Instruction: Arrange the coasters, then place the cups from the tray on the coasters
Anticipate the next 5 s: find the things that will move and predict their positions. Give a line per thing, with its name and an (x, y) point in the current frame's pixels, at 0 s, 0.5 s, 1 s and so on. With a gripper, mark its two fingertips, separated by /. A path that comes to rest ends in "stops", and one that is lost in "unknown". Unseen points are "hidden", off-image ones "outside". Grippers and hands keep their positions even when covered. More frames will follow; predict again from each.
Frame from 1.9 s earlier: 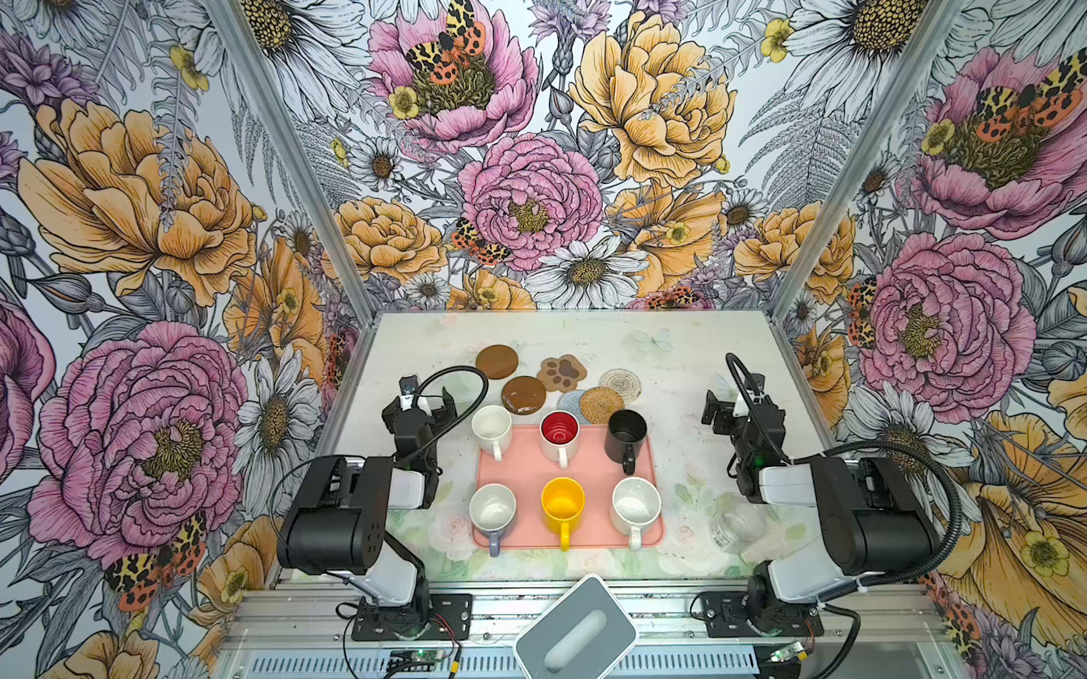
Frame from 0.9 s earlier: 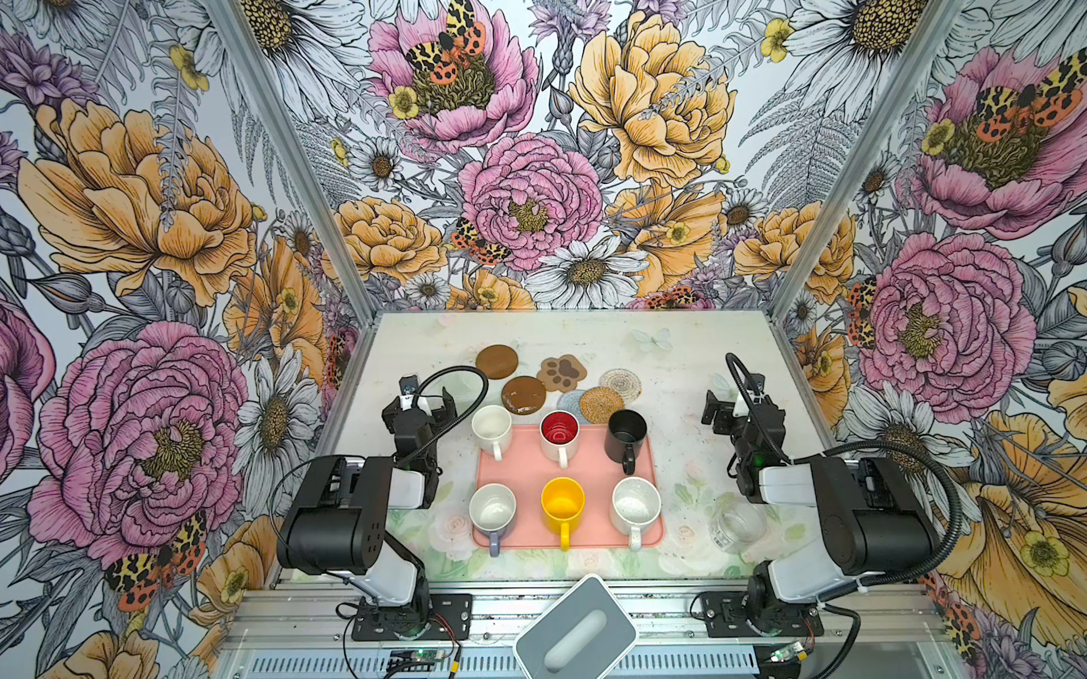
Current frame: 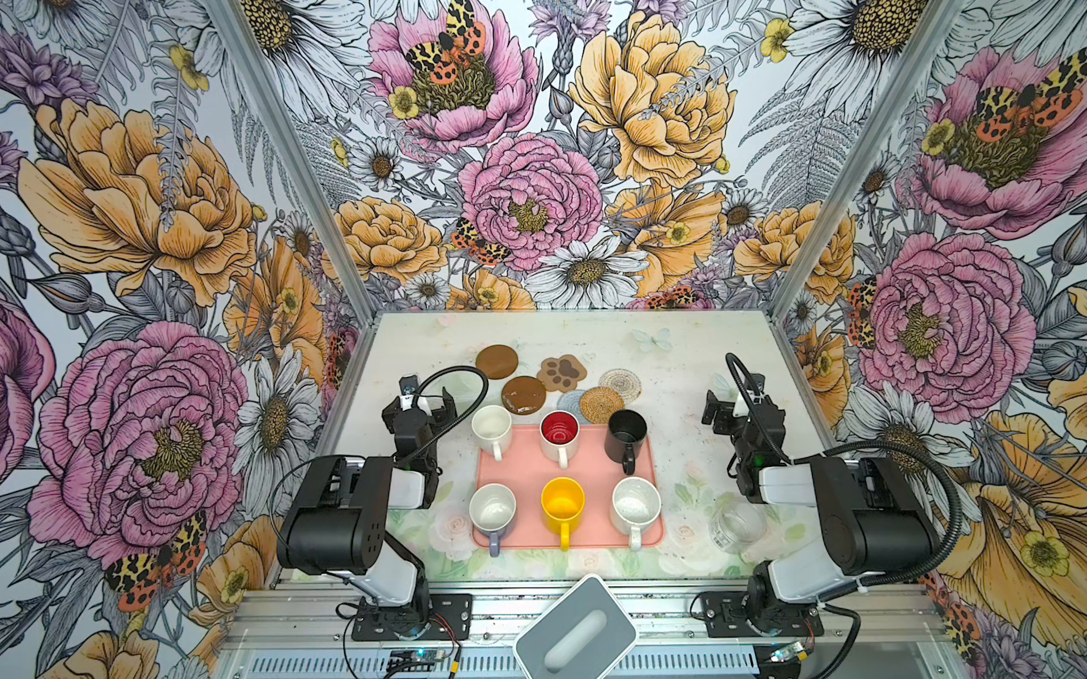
white woven coaster: (620, 385) (620, 385) (620, 385) (620, 385) (625, 384) (634, 383) (647, 384) (667, 389) (678, 393) stops
left gripper: (397, 401)/(447, 390) (401, 380)/(448, 371) (426, 359)/(465, 355) (456, 351)/(489, 349) (470, 356)/(502, 354) (472, 357)/(505, 356) stops
right gripper: (708, 392)/(754, 399) (718, 373)/(760, 380) (674, 369)/(698, 370) (639, 374)/(648, 374) (638, 380)/(645, 382) (645, 380)/(652, 383) (656, 382)/(663, 386) (674, 388)/(681, 391) (683, 387)/(690, 391) (649, 378)/(656, 382) (586, 381)/(592, 384)

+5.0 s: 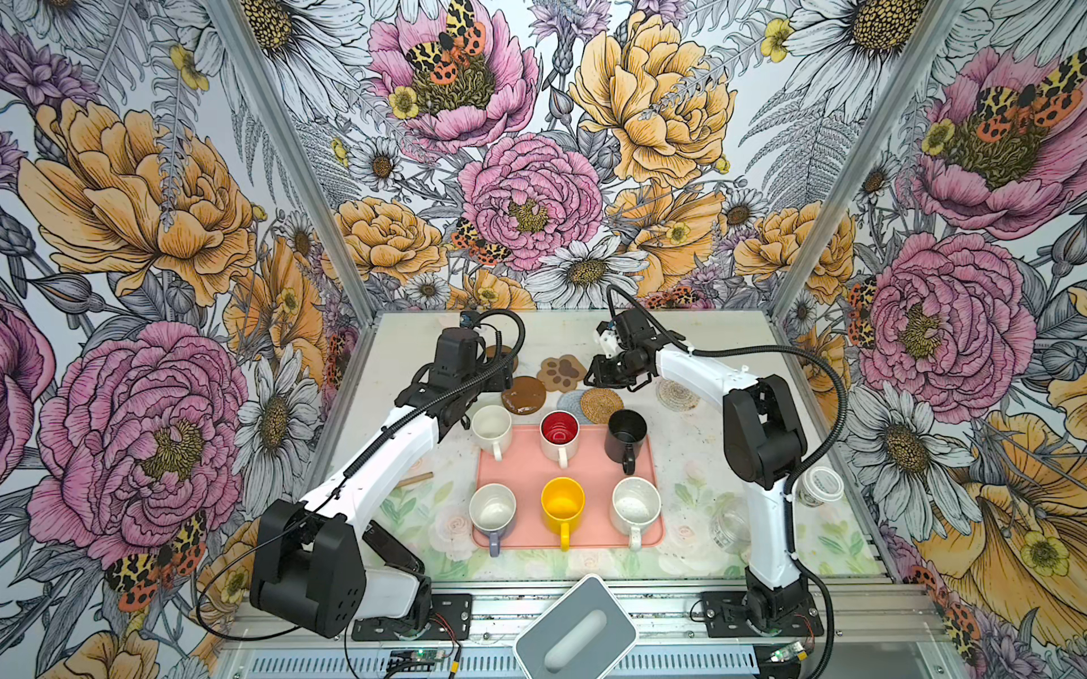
tan wicker coaster: (600, 404) (600, 404) (601, 404) (604, 404) (616, 399) (636, 390) stops
blue-grey round coaster: (577, 407) (577, 407) (577, 407) (577, 407) (581, 406) (600, 395) stops
left gripper: (477, 362)/(511, 360) (477, 362)/(511, 361) (477, 363)/(511, 362) (477, 363)/(511, 362) (488, 366)/(521, 366) (497, 364)/(527, 364) (540, 358)/(560, 360) (578, 373)/(592, 370) (601, 388)/(611, 384) (595, 398)/(607, 397) (592, 397)/(604, 395)
right gripper: (586, 380)/(593, 384) (580, 392)/(587, 394) (574, 403)/(581, 405) (598, 394)/(605, 396) (611, 391)/(617, 392) (632, 380)/(639, 382) (634, 379)/(641, 380) (638, 379)/(645, 380) (640, 381)/(647, 383) (642, 386)/(648, 387) (647, 387)/(653, 389)

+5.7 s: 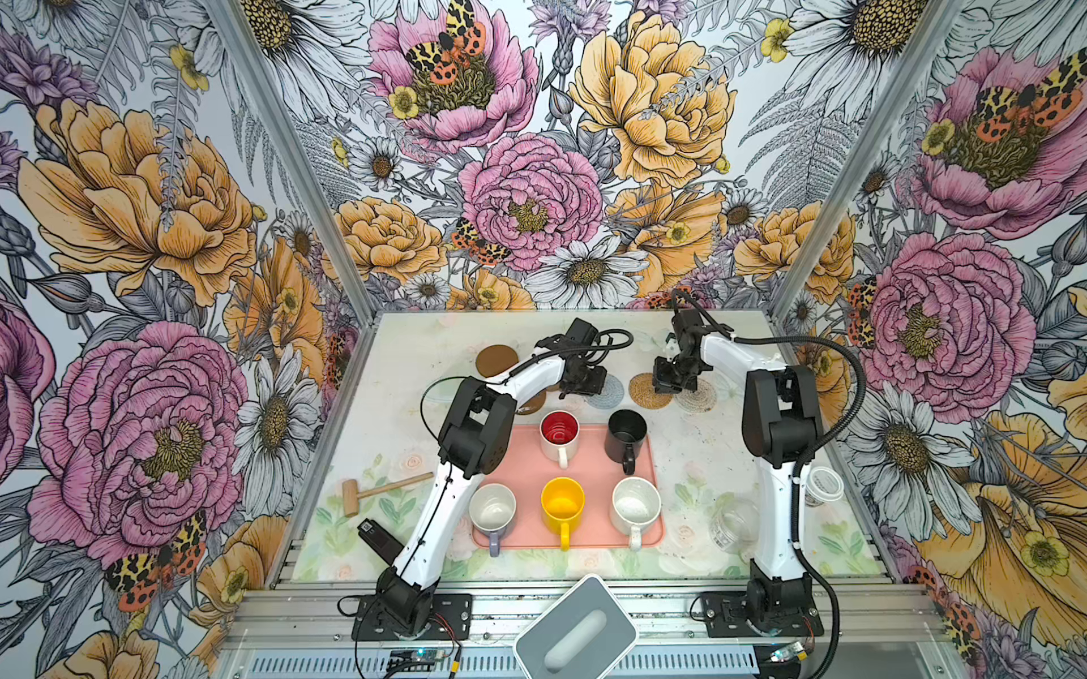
brown round coaster: (496, 362) (496, 362) (496, 362) (496, 362) (496, 362) (495, 362) (494, 362) (493, 363) (486, 367) (473, 373) (460, 379)
left gripper: (588, 394)/(600, 392) (588, 394)/(600, 392) (588, 393)/(600, 391) (580, 385)/(592, 383) (540, 364)/(553, 363) (515, 352)/(528, 352) (511, 355)/(524, 355) (508, 357)/(520, 357) (500, 362)/(512, 361) (488, 368)/(500, 366) (476, 372)/(488, 370)

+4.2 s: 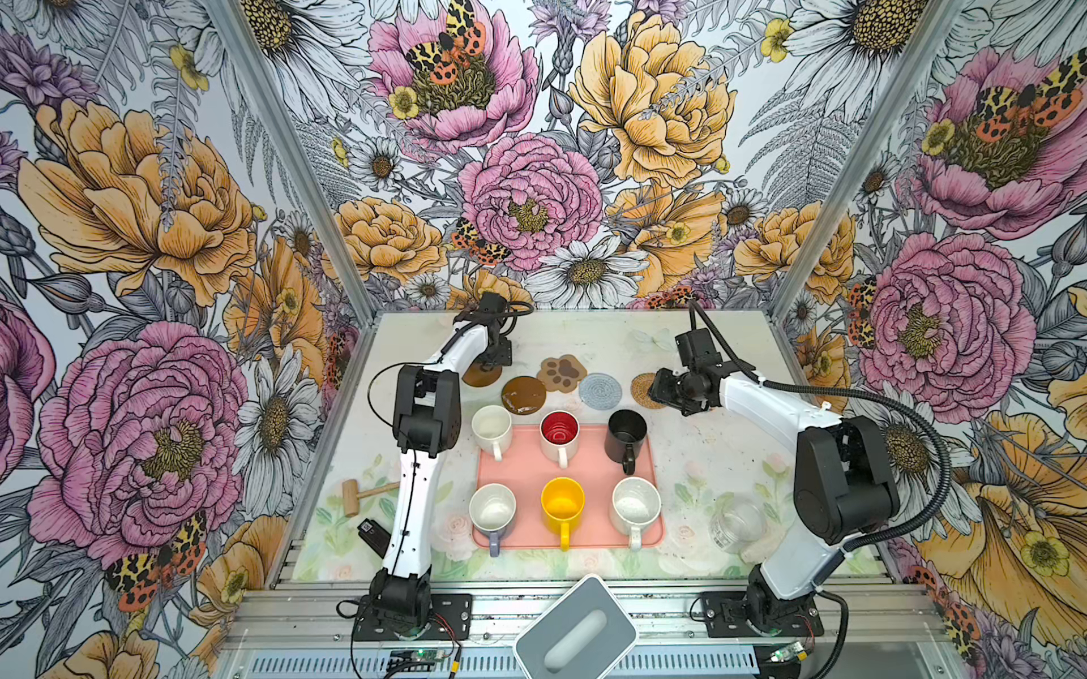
brown round coaster: (481, 370) (467, 376) (456, 379) stops
glossy dark brown coaster: (523, 396) (523, 396) (523, 396) (523, 396) (523, 396) (523, 396) (523, 396) (521, 395) (510, 389) (505, 381) (504, 379)
left gripper: (496, 365)/(508, 363) (482, 370)/(494, 368) (474, 373)/(486, 371) (478, 367)/(490, 365) (500, 371)/(512, 369) (530, 383)/(542, 381) (541, 395)/(553, 394) (539, 400)/(551, 400) (528, 393)/(540, 393) (522, 382)/(534, 382) (520, 376)/(532, 376)
right gripper: (649, 390)/(656, 394) (650, 392)/(657, 395) (652, 392)/(658, 396) (652, 392)/(659, 396) (645, 390)/(652, 393) (634, 386)/(641, 390) stops

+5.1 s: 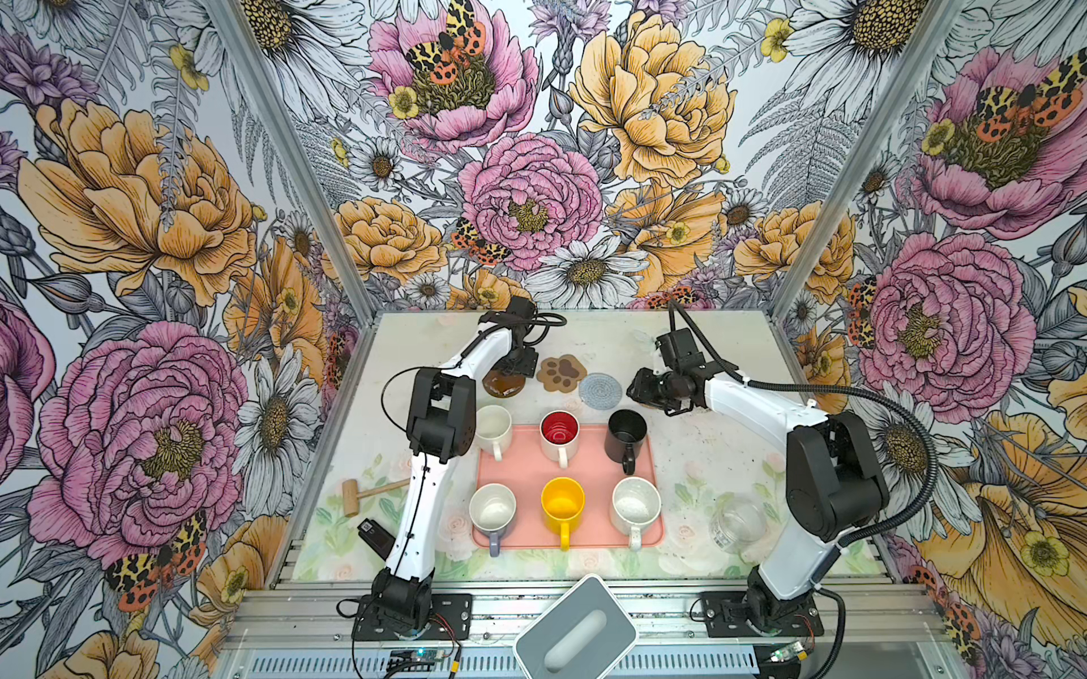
left gripper: (520, 375)/(532, 375) (552, 361)/(563, 361) (557, 372)/(569, 372) (557, 379)/(569, 379) (553, 386)/(565, 386) (552, 387)/(564, 387) (552, 387)/(564, 387) (560, 362)/(572, 362) (526, 345)/(538, 345) (486, 339)/(498, 338) (453, 349)/(466, 347)

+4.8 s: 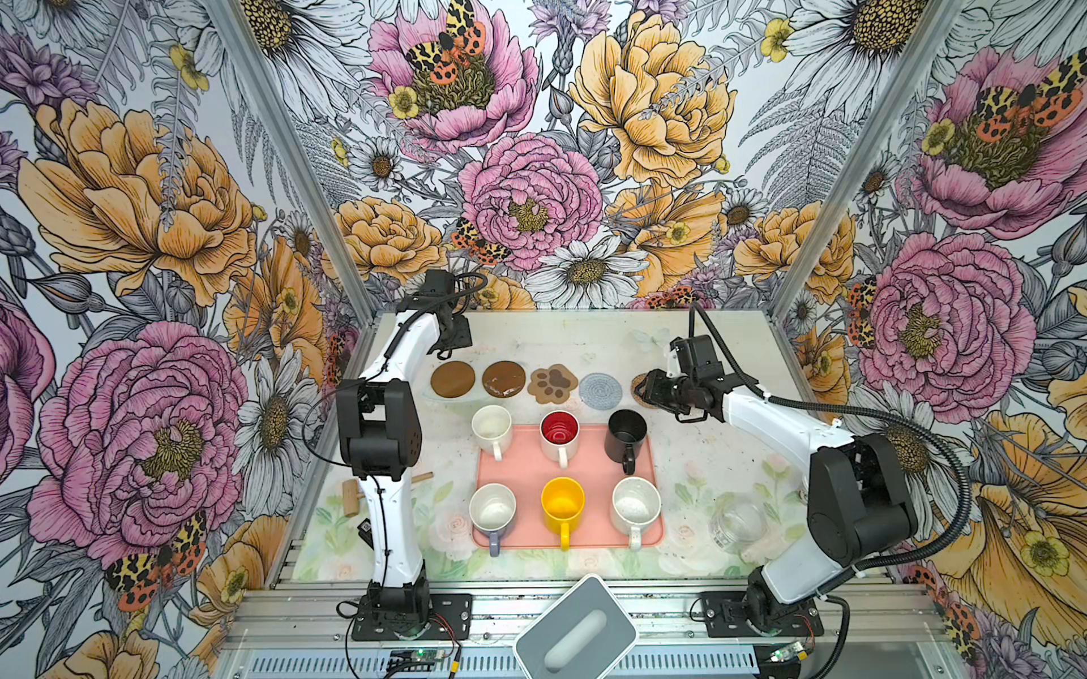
left gripper: (455, 346)/(469, 345) (449, 353)/(462, 350) (442, 361)/(454, 356) (444, 365)/(456, 360) (447, 368)/(459, 363) (452, 372)/(464, 367) (455, 370)/(467, 365) (465, 347)/(477, 343) (531, 339)/(545, 339) (533, 346)/(563, 346) (509, 353)/(554, 351)
right gripper: (640, 390)/(647, 394) (636, 391)/(643, 395) (632, 392)/(639, 395) (627, 391)/(634, 394) (627, 390)/(634, 394) (627, 390)/(634, 394) (627, 390)/(634, 394) (636, 388)/(642, 391) (641, 387)/(649, 390) (636, 404)/(646, 403) (628, 425)/(642, 417)

